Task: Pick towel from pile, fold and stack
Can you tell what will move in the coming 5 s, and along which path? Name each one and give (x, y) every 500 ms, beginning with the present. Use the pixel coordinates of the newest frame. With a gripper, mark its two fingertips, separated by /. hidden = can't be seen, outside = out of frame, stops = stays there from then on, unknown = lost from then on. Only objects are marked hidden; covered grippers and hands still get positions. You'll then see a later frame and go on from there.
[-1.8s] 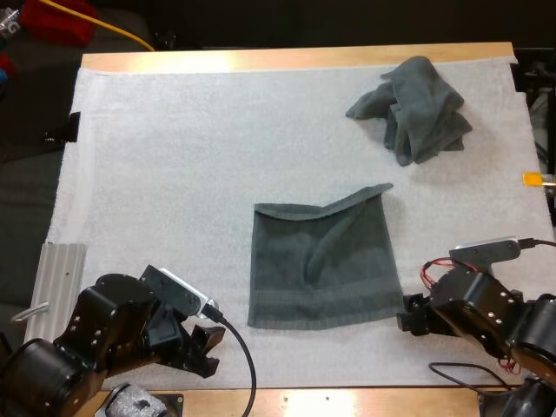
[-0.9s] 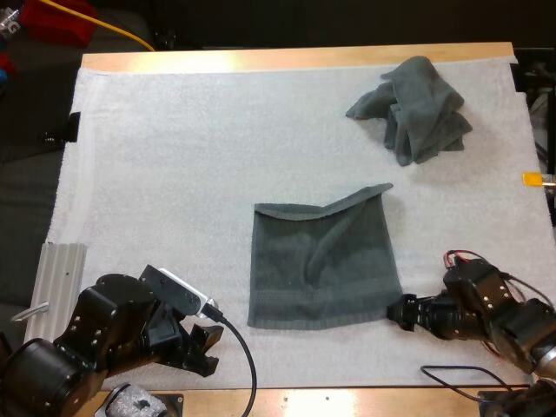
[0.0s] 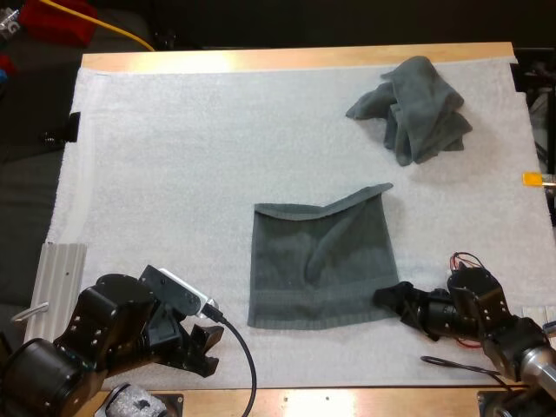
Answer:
robot's left gripper: (192, 314)/(225, 328) (189, 313)/(228, 329) (206, 301)/(246, 315) (225, 300)/(263, 308) (241, 309)/(275, 311) (243, 316)/(277, 316) (255, 325)/(288, 322) (275, 319)/(301, 317) (286, 314)/(286, 314) (288, 296)/(288, 296) (290, 296)/(290, 296)
robot's right gripper: (377, 299)/(406, 305) (390, 300)/(401, 303) (399, 305)/(400, 306) (400, 307)/(400, 307) (400, 306)/(401, 306) (400, 306)/(401, 306) (400, 306)/(401, 306) (400, 306)/(401, 306) (395, 310)/(396, 310) (401, 286)/(401, 286) (402, 279)/(403, 278)

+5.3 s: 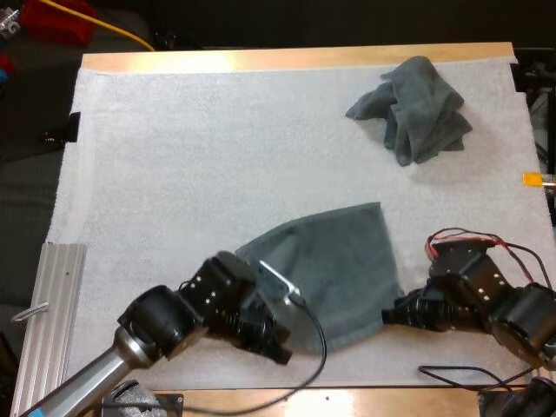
dark gray towel: (321, 276) (316, 281) (314, 276) (316, 268) (317, 264) stops
robot's left gripper: (291, 332)/(291, 332) (288, 351)/(288, 352) (283, 318)/(284, 318) (277, 296)/(277, 296) (262, 280)/(263, 280) (259, 267)/(259, 266) (251, 268)/(269, 256) (254, 242)/(269, 235) (241, 253)/(258, 254) (221, 285)/(243, 289) (194, 295)/(223, 296)
robot's right gripper: (399, 298)/(400, 297) (394, 298)/(395, 298) (377, 274)/(378, 274) (376, 246)/(377, 246) (376, 232)/(376, 232) (377, 221)/(378, 221) (371, 209)/(383, 210) (349, 199)/(378, 196) (366, 220)/(397, 213) (386, 249)/(419, 238) (397, 253)/(432, 240)

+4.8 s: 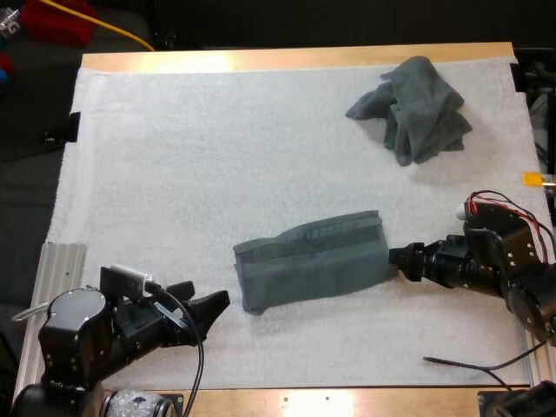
dark gray towel: (315, 262) (315, 262) (315, 262) (315, 262) (315, 262) (315, 262) (314, 264) (339, 262) stops
robot's left gripper: (199, 291)/(226, 293) (194, 296)/(223, 297) (194, 304)/(223, 303) (194, 310)/(223, 308) (194, 311)/(223, 309) (194, 311)/(223, 309) (195, 312)/(224, 309) (198, 313)/(226, 311) (202, 315)/(229, 315) (203, 316)/(230, 316) (206, 318)/(232, 320)
robot's right gripper: (393, 256)/(426, 244) (406, 250)/(442, 234) (416, 235)/(448, 229) (394, 234)/(416, 231) (384, 241)/(405, 240) (359, 244)/(379, 244) (364, 255)/(368, 255) (395, 249)/(396, 249) (428, 254)/(430, 253) (375, 250)/(376, 250) (341, 259)/(342, 259)

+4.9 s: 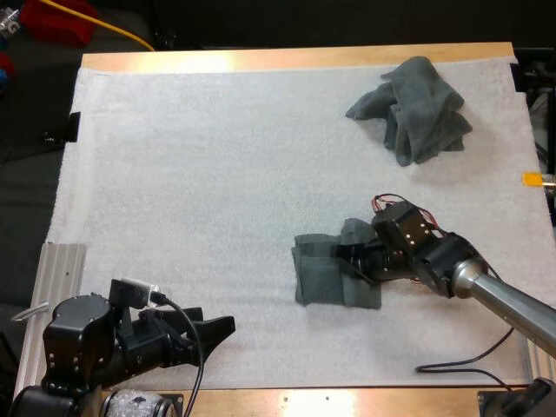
robot's left gripper: (205, 318)/(231, 319) (206, 318)/(232, 320) (206, 318)/(232, 320) (206, 318)/(232, 320) (207, 318)/(232, 321) (207, 318)/(232, 321) (206, 318)/(232, 321) (206, 317)/(232, 322) (207, 296)/(236, 296) (235, 272)/(262, 265) (284, 265)/(310, 258)
robot's right gripper: (345, 259)/(346, 259) (335, 265)/(336, 265) (308, 267)/(327, 266) (287, 285)/(305, 280) (286, 281)/(304, 276) (315, 267)/(338, 259) (349, 288)/(377, 273) (352, 289)/(387, 268) (356, 290)/(391, 268) stops

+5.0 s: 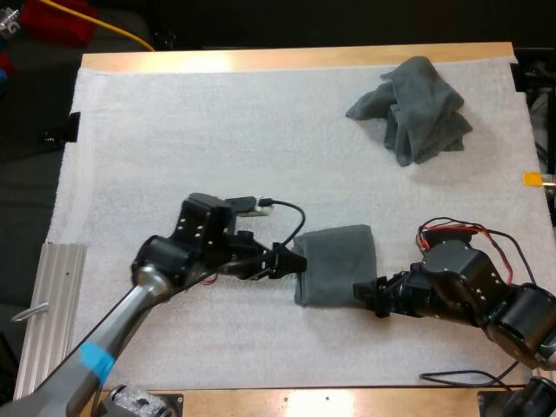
dark gray towel: (335, 267) (335, 267) (335, 267) (335, 267) (341, 267) (346, 268) (331, 243) (264, 195) (183, 188) (148, 192) (154, 207)
robot's left gripper: (284, 265)/(310, 258) (297, 273)/(324, 263) (299, 276)/(326, 263) (302, 278)/(328, 261) (327, 287)/(356, 273) (345, 285)/(347, 284) (333, 249)/(334, 249) (264, 194)/(264, 194) (177, 187)/(178, 186) (147, 188)/(148, 187) (155, 204)/(156, 203)
robot's right gripper: (356, 290)/(391, 268) (356, 290)/(391, 268) (356, 290)/(391, 268) (356, 290)/(391, 268) (354, 292)/(389, 270) (354, 292)/(389, 271) (347, 296)/(378, 273) (336, 289)/(365, 263) stops

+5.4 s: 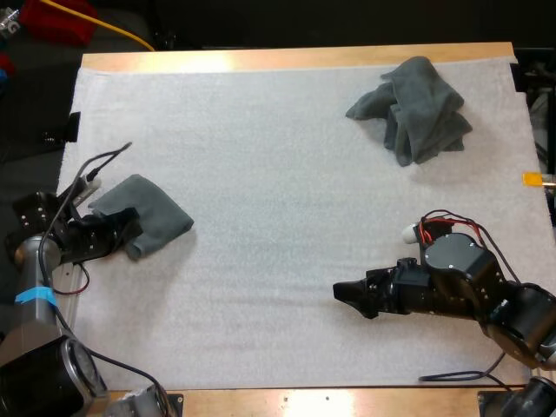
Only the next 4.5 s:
robot's left gripper: (137, 222)/(138, 220) (126, 240)/(143, 220) (75, 198)/(101, 180) (128, 189)/(159, 183) (131, 205)/(166, 204) (122, 226)/(168, 225) (122, 235)/(168, 234) (102, 265)/(153, 269) (92, 317)/(146, 325) (104, 362)/(156, 370)
robot's right gripper: (336, 290)/(364, 264) (336, 290)/(364, 265) (336, 290)/(364, 265) (334, 288)/(363, 262) (349, 272)/(384, 248) (426, 252)/(469, 237) (494, 241)/(547, 235) (519, 250)/outside (523, 269)/outside (522, 295)/outside

